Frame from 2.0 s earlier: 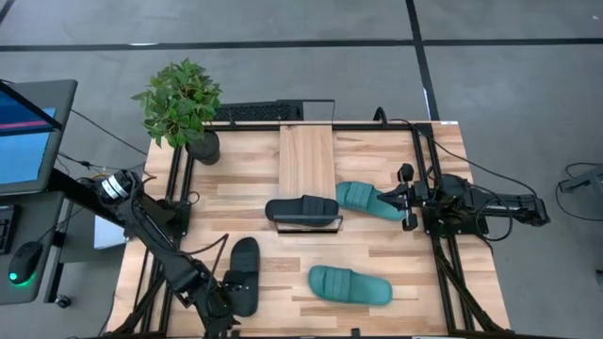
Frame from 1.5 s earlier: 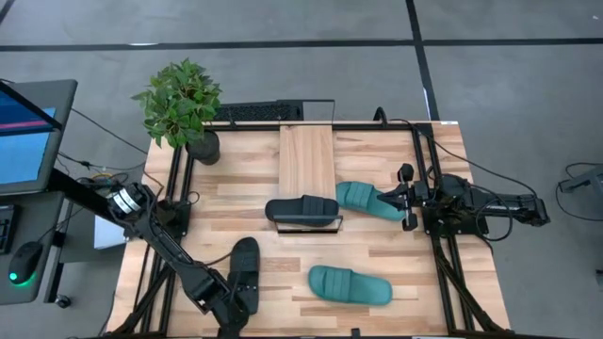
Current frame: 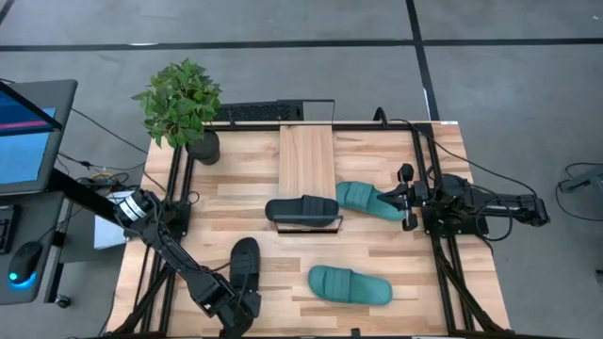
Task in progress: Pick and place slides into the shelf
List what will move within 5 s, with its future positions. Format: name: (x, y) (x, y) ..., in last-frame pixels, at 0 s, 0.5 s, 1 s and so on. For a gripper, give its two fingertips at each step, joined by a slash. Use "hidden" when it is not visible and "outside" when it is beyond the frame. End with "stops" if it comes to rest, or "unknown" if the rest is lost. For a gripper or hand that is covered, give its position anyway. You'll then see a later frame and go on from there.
black slide sandal: (244, 277) (244, 277) (244, 277) (245, 277) (244, 282) (243, 281) (240, 280) (236, 282) (232, 282) (234, 280) (243, 276)
robot's left gripper: (247, 310)/(245, 322) (245, 308)/(243, 318) (244, 311)/(243, 317) (244, 321)/(243, 321) (241, 322)/(241, 322) (234, 323)/(234, 323) (234, 312)/(234, 312) (230, 310)/(230, 310) (228, 305)/(228, 305) (230, 297)/(230, 297) (233, 304)/(233, 304)

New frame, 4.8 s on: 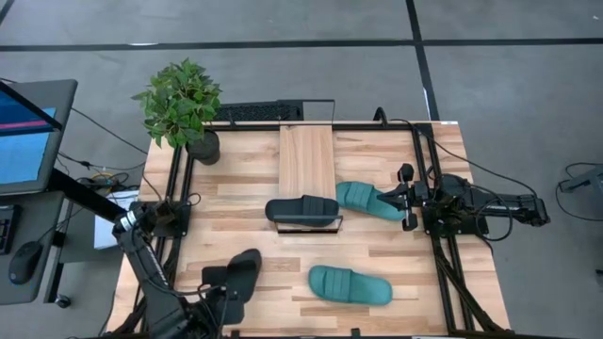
black slide sandal: (238, 281) (250, 269) (261, 257) (264, 234) (266, 270) (267, 294) (264, 295) stops
robot's left gripper: (233, 299)/(233, 299) (240, 307)/(240, 307) (241, 290)/(241, 290) (248, 243)/(248, 243) (260, 198)/(260, 198) (251, 229)/(251, 229) (238, 287)/(238, 287) (246, 310)/(246, 312) (262, 328)/(261, 337) outside outside

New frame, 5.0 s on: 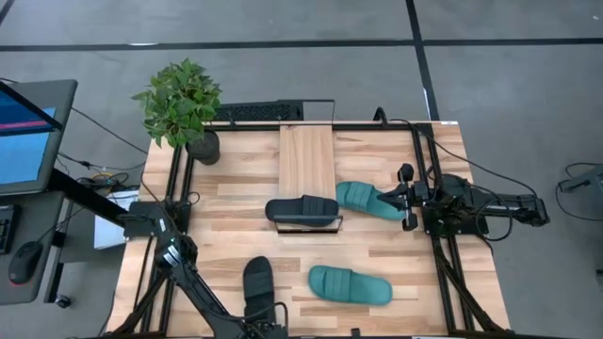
robot's left gripper: outside (261, 334)/outside (262, 333)/outside (262, 333)/outside outside (264, 337)/outside (265, 335)/outside (264, 334)/outside outside outside (253, 333)/(253, 333)

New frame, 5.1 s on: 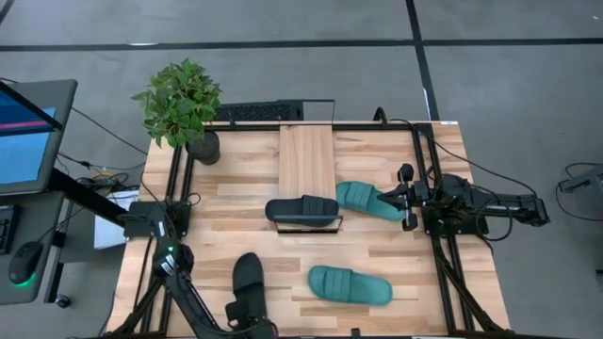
black slide sandal: (251, 294) (250, 296) (262, 267) (275, 238) (288, 210) (301, 182) (304, 164) (308, 151) (312, 138) (301, 134) (305, 146)
robot's left gripper: (253, 329)/(253, 329) (249, 326)/(249, 326) (246, 312)/(246, 312) (249, 269)/(249, 269) (253, 227)/(253, 227) (265, 204)/(265, 204) (269, 181)/(269, 181) (279, 160)/(279, 160) (292, 147)/(292, 147) (288, 146)/(288, 146) (290, 152)/(290, 152)

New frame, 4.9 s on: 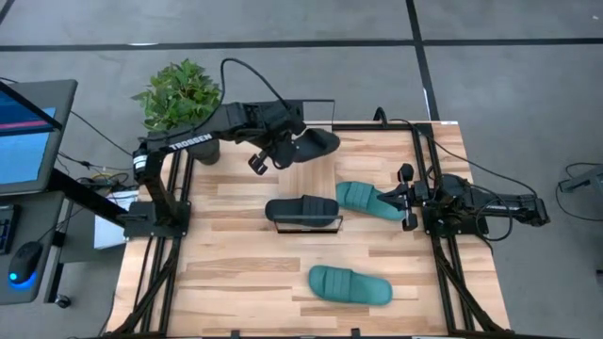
black slide sandal: (305, 148) (305, 140) (299, 154) (305, 166) (307, 165) (308, 166) (300, 173) (301, 174) (301, 176) (303, 184) (302, 185)
robot's left gripper: (290, 152)/(290, 152) (290, 146)/(290, 146) (286, 162)/(286, 162) (287, 171)/(287, 171) (289, 172)/(289, 172) (282, 173)/(282, 173) (276, 178)/(276, 178) (276, 177)/(276, 177) (274, 182)/(274, 182) (275, 190)/(275, 190) (273, 191)/(273, 191)

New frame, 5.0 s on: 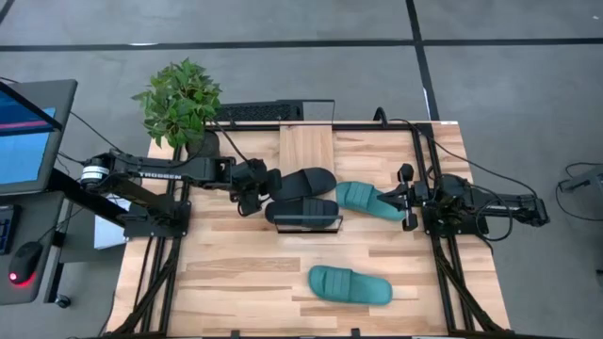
robot's left gripper: (273, 191)/(273, 191) (271, 192)/(271, 192) (266, 195)/(266, 195) (266, 193)/(262, 195) (268, 188)/(260, 192) (266, 173)/(258, 177) (266, 174)/(265, 175) (263, 186)/(263, 186) (255, 206)/(255, 206) (246, 209)/(246, 209) (259, 205)/(259, 205)

